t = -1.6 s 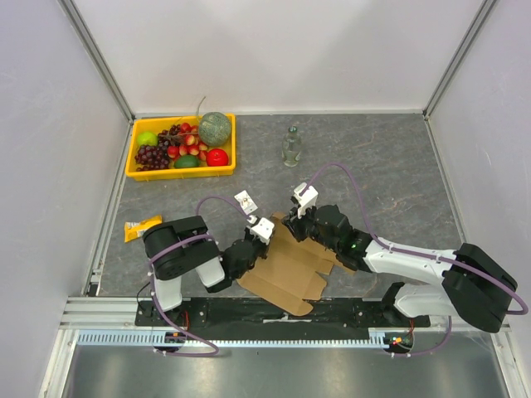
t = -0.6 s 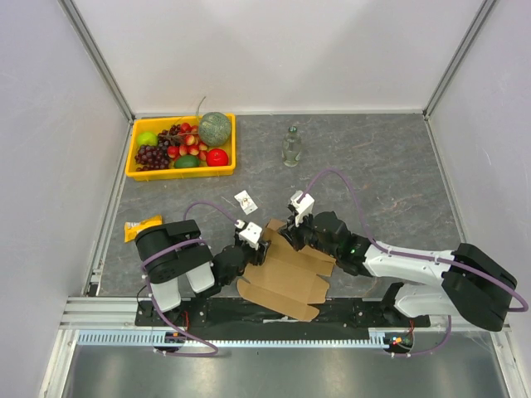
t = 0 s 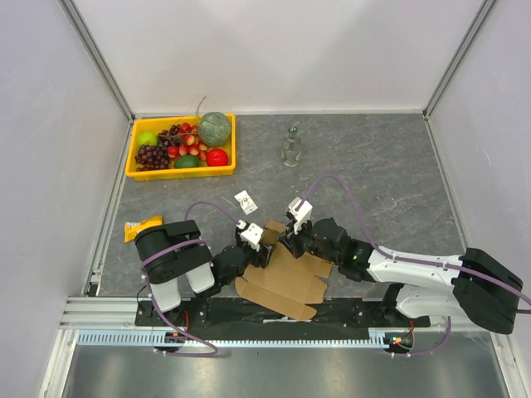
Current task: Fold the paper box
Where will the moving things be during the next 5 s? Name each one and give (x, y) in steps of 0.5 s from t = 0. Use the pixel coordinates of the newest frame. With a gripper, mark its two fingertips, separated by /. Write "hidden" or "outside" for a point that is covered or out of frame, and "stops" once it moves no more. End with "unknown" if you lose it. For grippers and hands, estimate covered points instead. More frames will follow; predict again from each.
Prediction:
flat brown cardboard box: (290, 269) (289, 269) (288, 269) (288, 269) (288, 269) (288, 269) (286, 269) (291, 261) (301, 250) stops
robot's left gripper: (259, 234)/(275, 244) (258, 235)/(277, 249) (255, 236)/(275, 251) (255, 236)/(275, 251) (256, 236)/(276, 251) (256, 236)/(276, 251) (256, 236)/(276, 251) (262, 233)/(282, 249) (253, 207)/(273, 224) (240, 196)/(260, 205) (258, 209)/(271, 221)
robot's right gripper: (277, 237)/(277, 237) (275, 240)/(275, 240) (278, 237)/(279, 235) (286, 233)/(290, 225) (290, 239)/(293, 231) (290, 232)/(291, 230) (293, 229)/(293, 229) (299, 222)/(299, 222) (307, 213)/(307, 213) stops

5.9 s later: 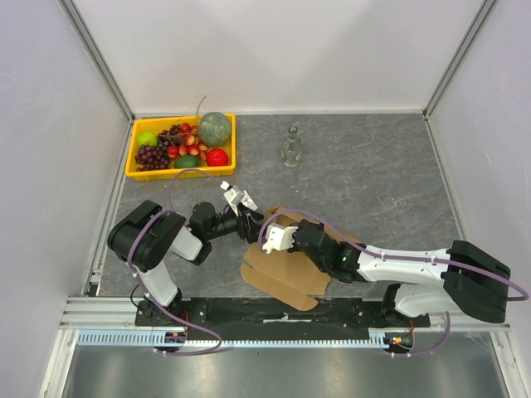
robot's left gripper: (265, 216)/(274, 228) (268, 220)/(274, 229) (271, 225)/(276, 234) (273, 229)/(278, 241) (272, 228)/(278, 237) (271, 207)/(279, 220) (270, 204)/(279, 220) (241, 195)/(252, 204) (250, 217)/(255, 221) (254, 226)/(258, 230) (259, 229)/(262, 233)

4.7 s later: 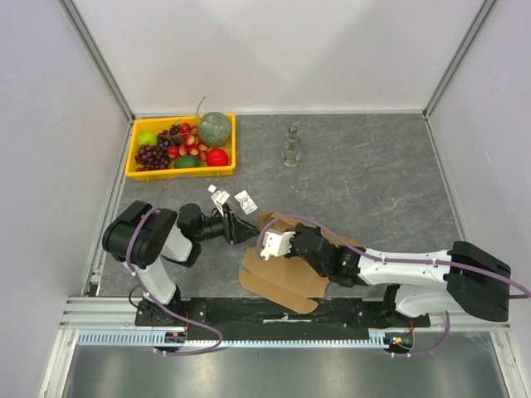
flat brown cardboard box: (295, 261) (292, 263) (289, 265) (287, 267) (285, 269) (284, 271) (283, 272) (283, 268) (285, 265) stops
robot's left gripper: (256, 227)/(260, 232) (260, 233)/(263, 237) (262, 232)/(267, 239) (263, 224)/(271, 233) (262, 221)/(273, 233) (262, 223)/(271, 232) (264, 228)/(268, 232) (267, 228)/(267, 228) (278, 218)/(278, 218) stops
robot's right gripper: (298, 224)/(298, 224) (289, 225)/(289, 225) (287, 231)/(287, 231) (287, 232)/(287, 232) (285, 234)/(285, 234) (283, 235)/(283, 235) (283, 236)/(283, 236) (282, 236)/(282, 236) (281, 234)/(284, 225) (288, 228)/(293, 219) (283, 232)/(288, 222)

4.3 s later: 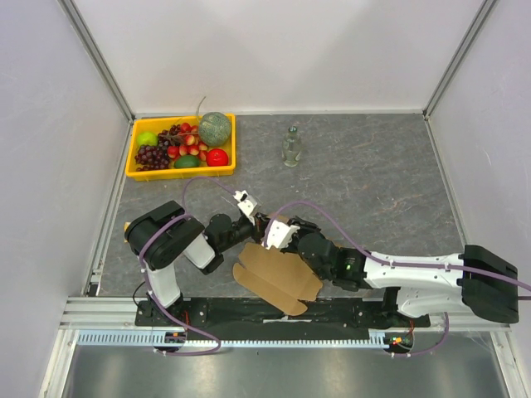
robot's left gripper: (279, 220)/(279, 220) (279, 220)/(279, 220) (279, 220)/(279, 220) (273, 231)/(278, 238) (270, 227)/(278, 238) (272, 228)/(272, 228) (274, 224)/(274, 224) (279, 223)/(279, 223) stops
robot's right gripper: (288, 225)/(293, 217) (284, 231)/(290, 221) (287, 231)/(290, 226) (290, 228)/(290, 228) (291, 228)/(291, 228) (291, 228)/(291, 228) (288, 229)/(288, 229) (288, 231)/(288, 231) (284, 234)/(285, 233) (274, 239)/(276, 234) (308, 189)/(308, 189)

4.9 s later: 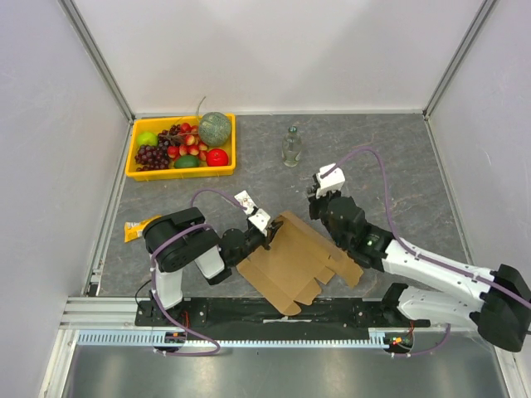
flat brown cardboard box: (295, 260) (296, 261) (297, 262) (296, 267) (296, 275) (296, 283) (295, 286) (295, 286) (295, 286) (291, 280) (294, 258)
robot's left gripper: (282, 222)/(282, 222) (283, 223)/(283, 223) (284, 222)/(284, 222) (280, 230)/(282, 231) (272, 227)/(284, 236) (267, 232)/(285, 249) (266, 233)/(285, 250) (269, 224)/(289, 241) (273, 227)/(289, 242) (280, 236)/(282, 238) (281, 217)/(281, 217)
robot's right gripper: (308, 189)/(308, 189) (290, 203)/(290, 203) (286, 212)/(286, 212) (281, 221)/(281, 221) (281, 222)/(281, 222) (286, 224)/(286, 224) (288, 222)/(288, 222) (291, 220)/(291, 220) (294, 220)/(294, 220) stops

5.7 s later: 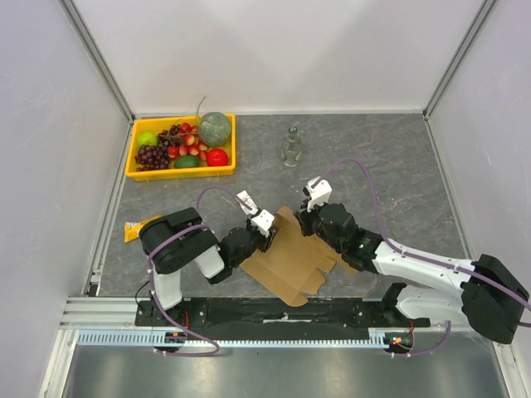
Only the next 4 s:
robot's left gripper: (272, 222)/(279, 228) (267, 224)/(278, 234) (270, 228)/(270, 228) (255, 220)/(255, 220) (253, 221)/(253, 221) (250, 218)/(250, 218) (245, 207)/(245, 207) (293, 162)/(293, 162) (316, 188)/(316, 188)
robot's right gripper: (295, 211)/(295, 211) (285, 203)/(285, 203) (279, 204)/(279, 204) (275, 209)/(275, 209) (271, 217)/(271, 217) (271, 217)/(271, 217) (283, 200)/(283, 200) (319, 215)/(319, 215) (324, 250)/(324, 250)

